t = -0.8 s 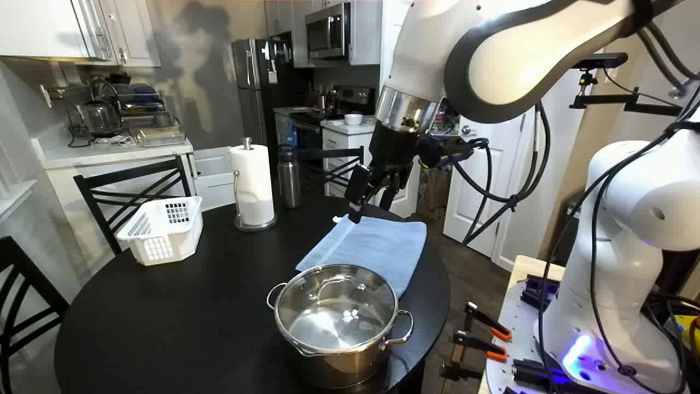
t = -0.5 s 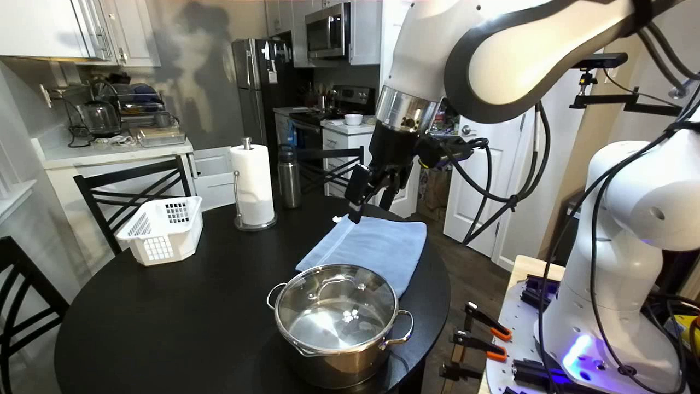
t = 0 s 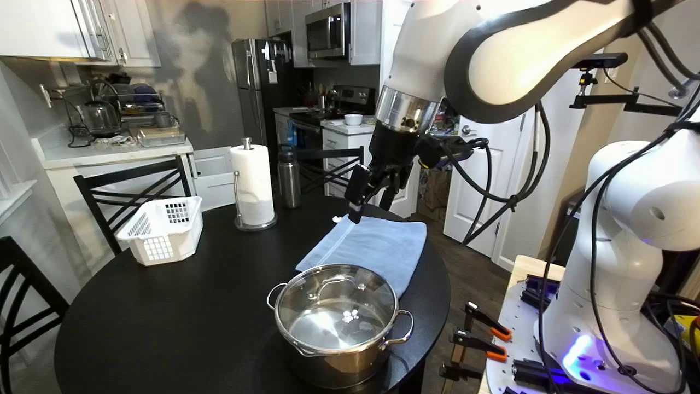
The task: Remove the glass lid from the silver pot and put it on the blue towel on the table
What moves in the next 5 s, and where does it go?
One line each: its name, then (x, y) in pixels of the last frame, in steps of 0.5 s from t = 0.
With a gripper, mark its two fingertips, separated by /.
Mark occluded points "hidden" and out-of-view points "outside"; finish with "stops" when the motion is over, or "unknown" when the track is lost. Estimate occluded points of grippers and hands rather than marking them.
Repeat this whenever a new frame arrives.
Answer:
gripper: (383, 209)/(355, 220) (383, 209)/(355, 220) (381, 195)/(363, 212) (366, 206)/(360, 227) (365, 217)/(362, 241) (361, 217)/(360, 241) (329, 231)/(339, 256) (322, 255)/(337, 277) (334, 265)/(351, 286) (337, 267)/(354, 288) (340, 274)/(351, 288)

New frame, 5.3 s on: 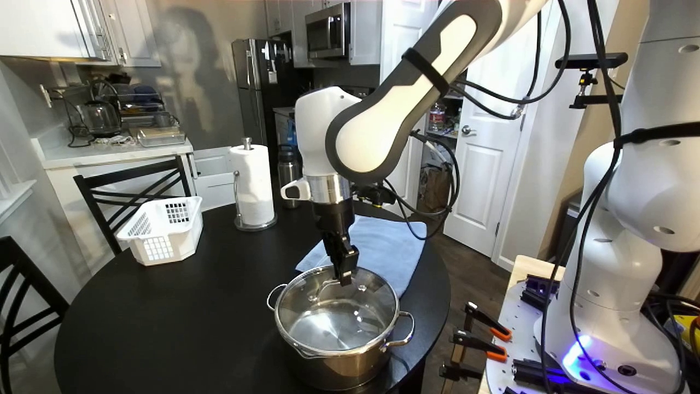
glass lid: (336, 306) (336, 306) (330, 275) (337, 244) (369, 221) (386, 209) (381, 213) (369, 223) (357, 241) (354, 251) (354, 253)
gripper: (341, 277)/(346, 284) (341, 278)/(344, 282) (334, 258)/(336, 263) (343, 214)/(344, 217) (381, 197)/(381, 199) (391, 187)/(390, 189) (386, 197)/(384, 199) (373, 205)/(372, 207) (359, 225)/(357, 227) (359, 232)/(358, 234) (353, 221)/(349, 227)

